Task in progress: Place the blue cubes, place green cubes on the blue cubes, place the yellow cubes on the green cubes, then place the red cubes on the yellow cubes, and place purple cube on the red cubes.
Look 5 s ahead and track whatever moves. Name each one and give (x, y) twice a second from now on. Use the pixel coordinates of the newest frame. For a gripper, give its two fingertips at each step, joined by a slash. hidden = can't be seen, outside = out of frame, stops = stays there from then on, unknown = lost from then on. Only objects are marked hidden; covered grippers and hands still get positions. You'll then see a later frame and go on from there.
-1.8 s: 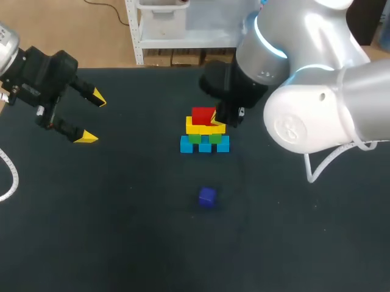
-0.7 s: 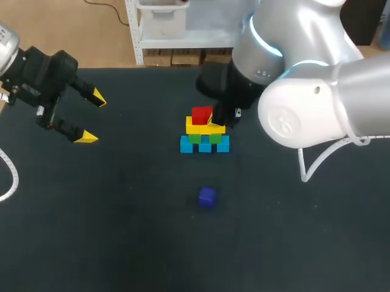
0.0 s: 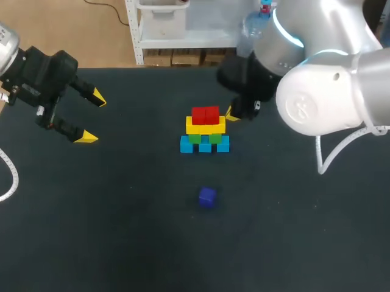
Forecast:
robot's left gripper: (103, 104)/(94, 138) (103, 104)/(94, 138) (103, 104)/(94, 138) (103, 104)/(94, 138) (103, 104)/(94, 138) (103, 104)/(94, 138) (103, 104)/(94, 138) (103, 101)/(96, 135) (122, 103)/(117, 131) (143, 112)/(142, 115) (165, 113)/(165, 113)
robot's right gripper: (231, 118)/(231, 117) (227, 117)/(227, 117) (223, 116)/(223, 116) (222, 116)/(222, 116) (234, 112)/(234, 112) (268, 114)/(267, 104) (298, 126)/(294, 97) (310, 122)/(304, 95) stops

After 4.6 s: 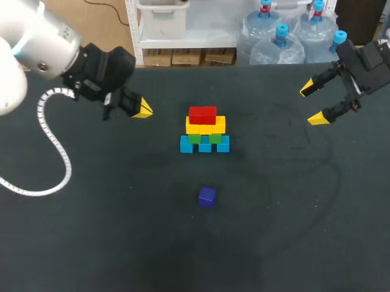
robot's left gripper: (148, 113)/(148, 113) (168, 113)/(168, 113) (181, 117)/(181, 117) (181, 114)/(181, 114) (184, 114)/(184, 114) (186, 113)/(186, 113) (187, 113)/(187, 113) (182, 110)/(182, 110) (181, 113)/(181, 113) (186, 113)/(186, 113) (187, 114)/(187, 114)

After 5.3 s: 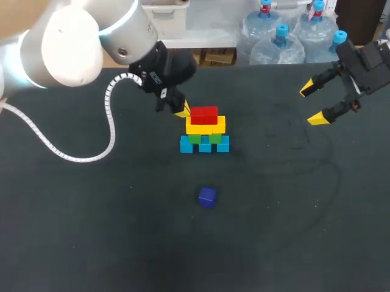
robot's left gripper: (187, 114)/(187, 114) (188, 113)/(188, 113) (183, 94)/(179, 114) (155, 88)/(146, 120) (137, 103)/(120, 138) (158, 134)/(142, 174) (194, 159)/(181, 198) (207, 172)/(198, 206) (205, 178)/(197, 211) (207, 184)/(200, 209) (206, 188)/(203, 200)

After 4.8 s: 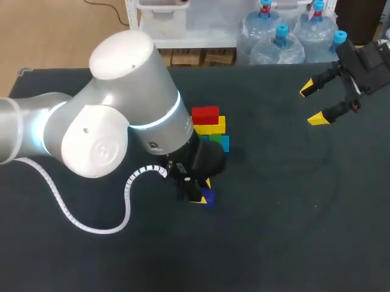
purple cube: (207, 198) (206, 187) (186, 144) (172, 96) (199, 97) (210, 100) (209, 101) (206, 104) stops
robot's left gripper: (206, 189)/(203, 201) (206, 178)/(202, 189) (187, 136)/(185, 148) (171, 87)/(169, 100) (195, 87)/(194, 98) (207, 91)/(207, 101) (205, 93)/(206, 102) (203, 97)/(203, 106) stops

